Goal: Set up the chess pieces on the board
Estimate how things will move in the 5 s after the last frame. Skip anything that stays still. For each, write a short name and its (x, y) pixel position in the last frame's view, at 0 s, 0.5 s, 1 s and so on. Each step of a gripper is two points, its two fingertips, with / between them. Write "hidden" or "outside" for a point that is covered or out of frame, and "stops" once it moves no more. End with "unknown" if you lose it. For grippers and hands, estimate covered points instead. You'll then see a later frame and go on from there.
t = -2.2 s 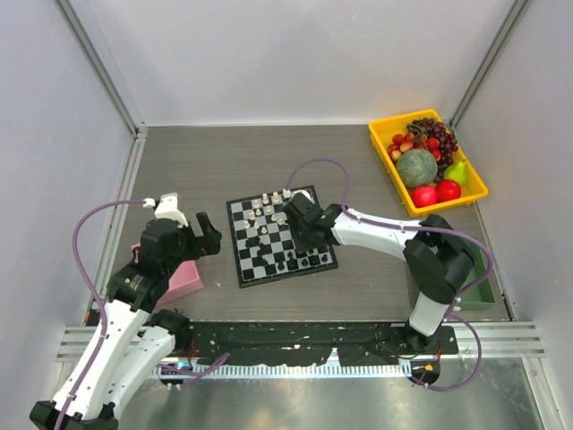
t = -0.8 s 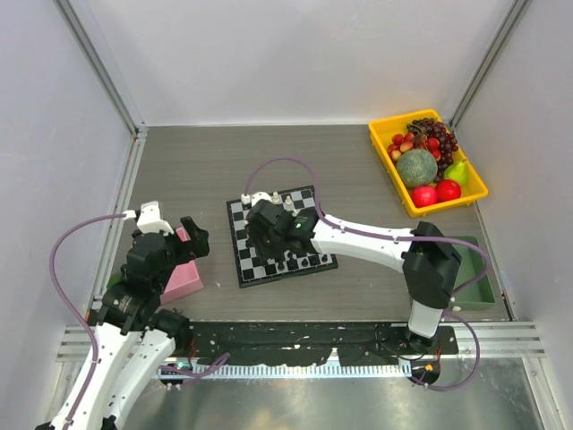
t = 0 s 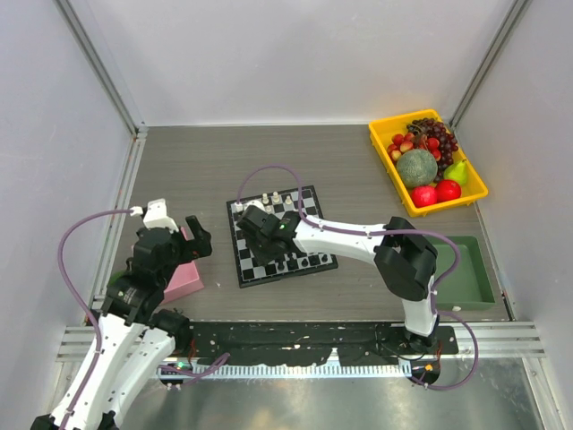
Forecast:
robot's right gripper: (259, 260)/(265, 257) (261, 261)/(265, 259) (262, 264)/(264, 263) (266, 266)/(268, 265) (266, 266)/(269, 265) (269, 266)/(272, 265) (266, 268)/(274, 263) (251, 250)/(261, 244) (253, 252)/(262, 247) (256, 253)/(261, 250) (257, 257)/(262, 254)

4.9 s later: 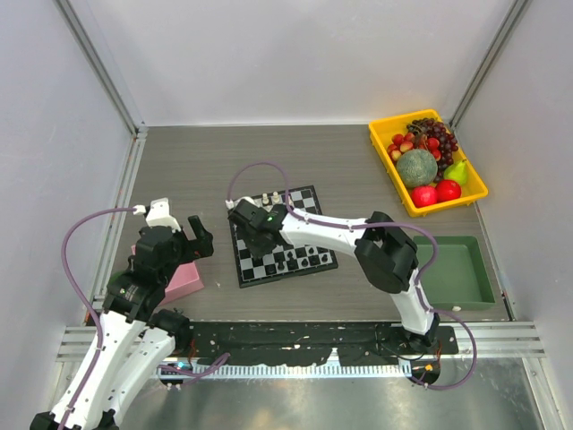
black chess knight: (260, 253) (259, 269) stops
robot's left gripper: (179, 241)/(210, 234) (179, 241)/(210, 234) (179, 241)/(210, 234) (179, 241)/(210, 234) (179, 241)/(210, 234) (178, 241)/(210, 234) (173, 241)/(205, 233) (167, 243)/(199, 233) stops
robot's right gripper: (256, 255)/(261, 252) (258, 270)/(262, 266) (255, 270)/(260, 267) (255, 270)/(260, 267) (255, 270)/(260, 267) (255, 271)/(261, 267) (245, 263)/(257, 255) (241, 243)/(253, 236) (240, 244)/(249, 238) (244, 244)/(248, 241) (247, 249)/(250, 247)

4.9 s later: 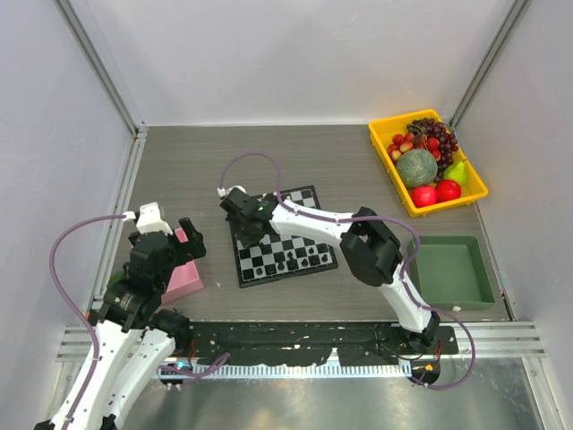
black chess rook: (248, 243) (246, 268) (247, 270) stops
robot's right gripper: (245, 244)/(248, 242) (246, 267)/(248, 265) (244, 271)/(247, 269) (245, 274)/(248, 272) (246, 272)/(249, 270) (243, 275)/(249, 270) (238, 262)/(250, 253) (262, 236)/(271, 231) (265, 247)/(272, 243) (267, 247)/(269, 246) (264, 254)/(266, 253)

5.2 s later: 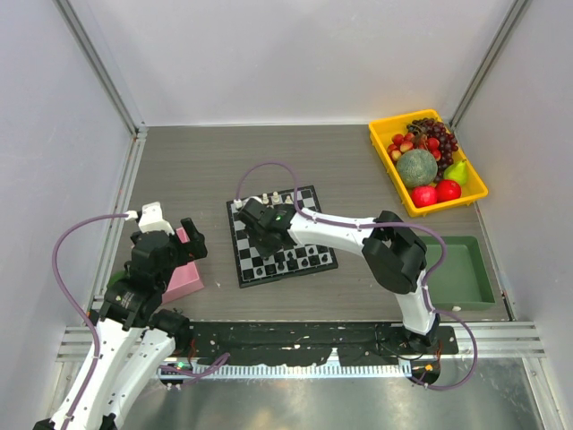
black chess pawn: hidden hidden hidden hidden (257, 240) (257, 240) (257, 240) (257, 245) (256, 257) stops
robot's right gripper: (264, 255)/(266, 253) (265, 256)/(266, 254) (264, 258)/(269, 254) (258, 246)/(266, 242) (257, 243)/(264, 239) (259, 243)/(262, 241) (259, 244)/(263, 242) (258, 246)/(260, 245) (256, 256)/(258, 255) (257, 258)/(258, 256) (255, 261)/(257, 260)

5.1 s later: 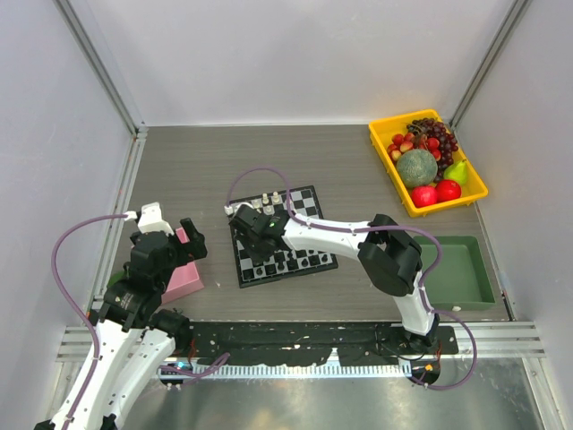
robot's right gripper: (255, 261)/(257, 260) (254, 261)/(258, 257) (251, 243)/(260, 238) (251, 238)/(260, 234) (254, 237)/(257, 235) (254, 237)/(257, 236) (252, 241)/(254, 240) (247, 255)/(249, 254) (245, 260)/(246, 259) (244, 263)/(246, 261) (239, 258)/(248, 252)

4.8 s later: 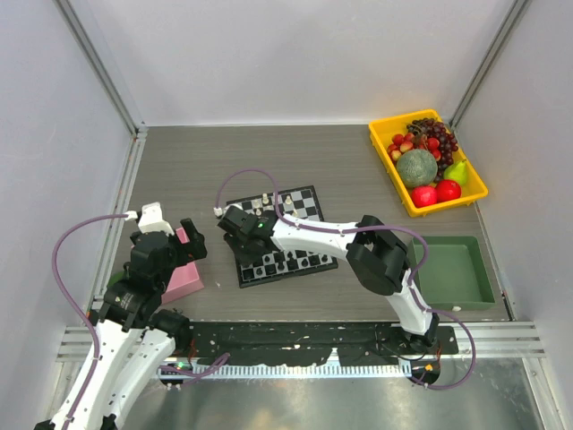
black chess bishop: (270, 269) (270, 269) (270, 269) (270, 269) (270, 269) (270, 269) (270, 269) (272, 271) (281, 278) (300, 281) (315, 282)
black chess knight: (259, 271) (259, 271) (259, 271) (259, 271) (259, 271) (259, 271) (259, 271) (261, 274) (271, 284) (293, 290) (310, 292)
black chess rook: (248, 274) (248, 274) (248, 274) (248, 274) (248, 274) (248, 274) (248, 274) (250, 277) (261, 290) (285, 299) (304, 302)
black chess pawn: (267, 259) (267, 259) (267, 259) (267, 259) (267, 259) (267, 259) (267, 259) (268, 261) (275, 269) (290, 274) (304, 277)
black chess pawn: (257, 262) (257, 262) (257, 262) (257, 262) (257, 262) (257, 262) (257, 262) (259, 264) (265, 274) (283, 283) (299, 287)
black chess pawn: (246, 264) (246, 264) (246, 264) (246, 264) (246, 264) (246, 264) (246, 264) (248, 268) (257, 280) (277, 292) (295, 297)
black and white chessboard: (280, 236) (280, 236) (280, 236) (280, 236) (280, 236) (280, 236) (280, 236) (280, 238) (276, 244) (279, 251) (288, 255)
robot's left gripper: (169, 243)/(201, 235) (173, 243)/(205, 235) (180, 217)/(213, 211) (208, 165)/(235, 163) (215, 179)/(240, 178) (222, 187)/(246, 186) (229, 195)/(243, 194) (236, 201)/(239, 201) (237, 211)/(239, 210) (239, 223)/(241, 223) (246, 229)/(247, 229)
robot's right gripper: (243, 264)/(248, 260) (245, 243)/(257, 236) (309, 250)/(321, 247) (322, 270)/(334, 269) (314, 283)/(324, 282) (315, 279)/(324, 279) (315, 275)/(325, 275) (316, 274)/(325, 274) (321, 268)/(329, 268) (333, 259)/(342, 261) (343, 256)/(351, 257)

